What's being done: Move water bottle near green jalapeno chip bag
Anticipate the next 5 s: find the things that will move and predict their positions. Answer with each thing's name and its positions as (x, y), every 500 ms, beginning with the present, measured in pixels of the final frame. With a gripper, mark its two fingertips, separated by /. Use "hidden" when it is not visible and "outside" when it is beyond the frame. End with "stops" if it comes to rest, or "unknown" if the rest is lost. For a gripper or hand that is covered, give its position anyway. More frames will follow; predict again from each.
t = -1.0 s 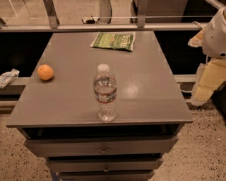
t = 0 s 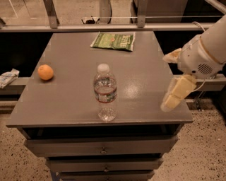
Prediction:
clear plastic water bottle: (106, 93) (106, 93) (106, 93) (106, 93) (106, 93) (111, 86) (118, 77) (126, 66) (129, 50) (132, 33) (139, 19)
robot gripper with cream fingers: (165, 108)/(164, 58) (142, 109)/(141, 62) (125, 111)/(124, 63) (109, 113)/(110, 66) (94, 112)/(100, 74) (100, 100)/(104, 74) (109, 89)/(112, 66) (116, 78)/(119, 55) (119, 64)/(122, 41) (123, 45)/(126, 25) (129, 30)/(133, 12)

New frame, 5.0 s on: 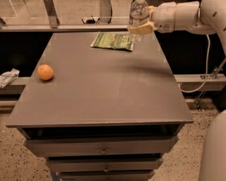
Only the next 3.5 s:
clear plastic water bottle: (139, 19) (144, 19) (145, 25) (143, 30) (142, 31) stops
robot gripper with cream fingers: (129, 30)/(133, 12) (134, 29)/(138, 13) (136, 33)/(140, 18) (134, 36)/(138, 23) (133, 37)/(138, 25) (133, 40)/(139, 25) (135, 47)/(140, 25) (142, 47)/(146, 25)

